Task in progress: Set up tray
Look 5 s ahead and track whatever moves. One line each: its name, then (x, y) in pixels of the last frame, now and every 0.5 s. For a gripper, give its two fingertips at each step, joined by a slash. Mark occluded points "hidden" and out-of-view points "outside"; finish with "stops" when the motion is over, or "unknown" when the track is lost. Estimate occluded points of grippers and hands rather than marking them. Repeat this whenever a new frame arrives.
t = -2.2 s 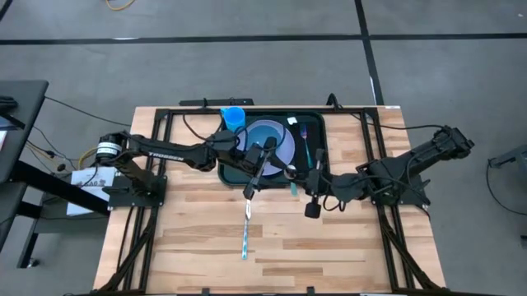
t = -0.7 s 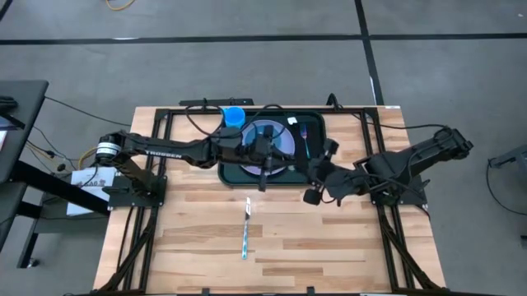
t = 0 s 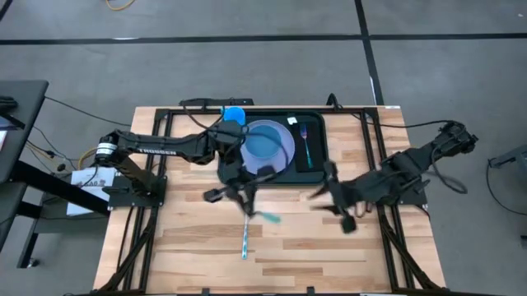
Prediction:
spoon with teal handle: (262, 215) (241, 242) (227, 262) (223, 271) (227, 271) (231, 269) (232, 267) (234, 264) (240, 256) (243, 253) (244, 251)
robot's left gripper: (254, 218)/(254, 218) (205, 256)/(205, 256) (204, 263)/(204, 263) (202, 276)/(202, 276) (211, 280)/(211, 280) (218, 280)/(218, 280) (221, 279)/(220, 279) (222, 275)/(222, 275) (230, 266)/(230, 266) (235, 263)/(235, 263) (237, 262)/(236, 262)
robot's right gripper: (310, 205)/(308, 197) (296, 227)/(291, 220) (271, 225)/(264, 220) (267, 239)/(259, 236) (278, 252)/(272, 249) (254, 249)/(250, 243) (253, 260)/(249, 253) (251, 254)/(247, 248) (251, 256)/(248, 249) (250, 252)/(247, 245) (248, 249)/(246, 244)

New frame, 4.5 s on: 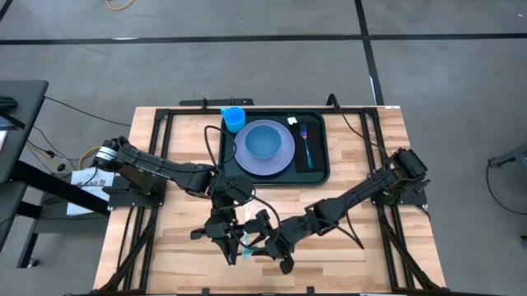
spoon with teal handle: (243, 253) (244, 251) (247, 248) (247, 233) (251, 192) (289, 138) (304, 132) (304, 144) (303, 147) stops
robot's left gripper: (235, 263)/(235, 263) (237, 262)/(236, 262) (244, 257)/(238, 259) (248, 239)/(237, 247) (243, 183)/(239, 196) (230, 151)/(232, 163) (228, 151)/(230, 162) stops
robot's right gripper: (250, 252)/(247, 245) (248, 249)/(246, 244) (247, 246)/(245, 242) (248, 237)/(247, 232) (259, 204)/(260, 200) (292, 155)/(294, 152) (307, 148)/(309, 147) (304, 159)/(306, 158) (302, 162)/(304, 162) stops

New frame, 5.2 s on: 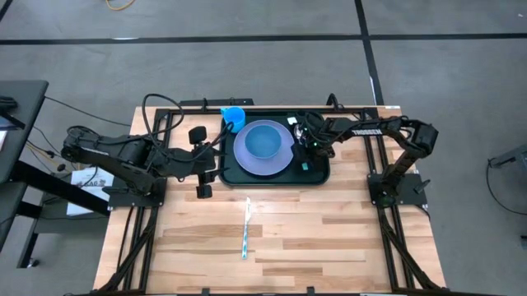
robot's left gripper: (228, 155)/(230, 166) (228, 155)/(230, 166) (228, 155)/(230, 167) (229, 157)/(230, 169) (229, 158)/(230, 170) (228, 158)/(229, 170) (220, 163)/(221, 174) (206, 179)/(206, 191) (170, 195)/(164, 208) (159, 195)/(152, 208) (159, 193)/(153, 206)
robot's right gripper: (301, 163)/(304, 163) (301, 163)/(304, 163) (294, 165)/(297, 165) (294, 162)/(297, 162) (291, 162)/(296, 162) (291, 161)/(298, 160) (272, 178)/(278, 175) (241, 213)/(244, 211) (232, 227)/(236, 225) (238, 229)/(242, 228) (228, 227)/(231, 227)

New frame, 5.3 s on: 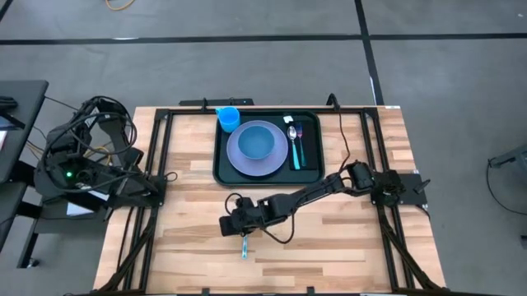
robot's left gripper: (159, 193)/(153, 205) (159, 193)/(153, 205) (159, 193)/(153, 205) (158, 194)/(152, 207) (158, 194)/(152, 207) (158, 194)/(152, 207) (158, 196)/(151, 208) (158, 196)/(151, 209) (158, 197)/(151, 209) (165, 169)/(163, 182) (183, 170)/(186, 181)
robot's right gripper: (228, 231)/(232, 230) (244, 230)/(248, 230) (244, 227)/(248, 226) (242, 227)/(246, 227) (243, 229)/(247, 228) (241, 226)/(248, 225) (243, 226)/(251, 226) (242, 228)/(248, 228) (244, 226)/(250, 225) (286, 197)/(290, 192) (293, 148)/(297, 143)

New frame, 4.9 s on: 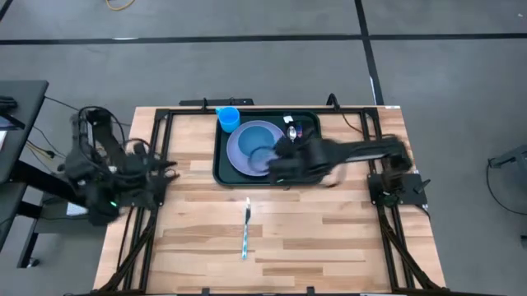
knife with blue patterned handle: (246, 229) (246, 229) (246, 229) (246, 229) (246, 229) (246, 229) (246, 229) (246, 229) (249, 228) (258, 225) (283, 210)
robot's left gripper: (177, 161)/(180, 172) (213, 202)/(217, 210) (243, 211)/(250, 215) (253, 221)/(261, 224) (246, 233)/(255, 236) (241, 231)/(250, 233) (243, 227)/(251, 229) (241, 231)/(250, 233) (247, 232)/(247, 233) (251, 225)/(251, 225) (278, 216)/(279, 217)
robot's right gripper: (285, 154)/(289, 149) (321, 135)/(325, 129) (342, 128)/(345, 121) (357, 127)/(359, 120) (363, 133)/(364, 126) (365, 135)/(366, 127) (365, 135)/(366, 127) (365, 135)/(365, 127) (365, 135)/(365, 127) (366, 131)/(367, 124) (385, 129)/(385, 121)

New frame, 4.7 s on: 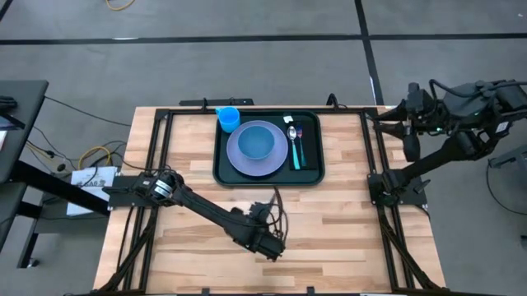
knife with blue patterned handle: (263, 222) (287, 201) (278, 173) (287, 194) (282, 194) (277, 196) (272, 198) (268, 199) (270, 194) (272, 189) (274, 184)
robot's left gripper: (257, 223)/(258, 223) (283, 209)/(283, 209) (266, 179)/(267, 179) (287, 191)/(287, 192) (285, 194)/(285, 194) (281, 195)/(281, 196) (281, 197)/(281, 197) (280, 198)/(280, 198) (282, 192)/(282, 193) (282, 192)/(282, 192) (282, 187)/(282, 188)
robot's right gripper: (372, 128)/(373, 121) (383, 144)/(380, 136) (337, 178)/(335, 169) (313, 187)/(311, 179) (303, 193)/(301, 185) (290, 184)/(289, 176) (283, 195)/(281, 186) (275, 200)/(273, 191) (272, 199)/(270, 190) (270, 194)/(269, 184) (270, 186)/(270, 177)

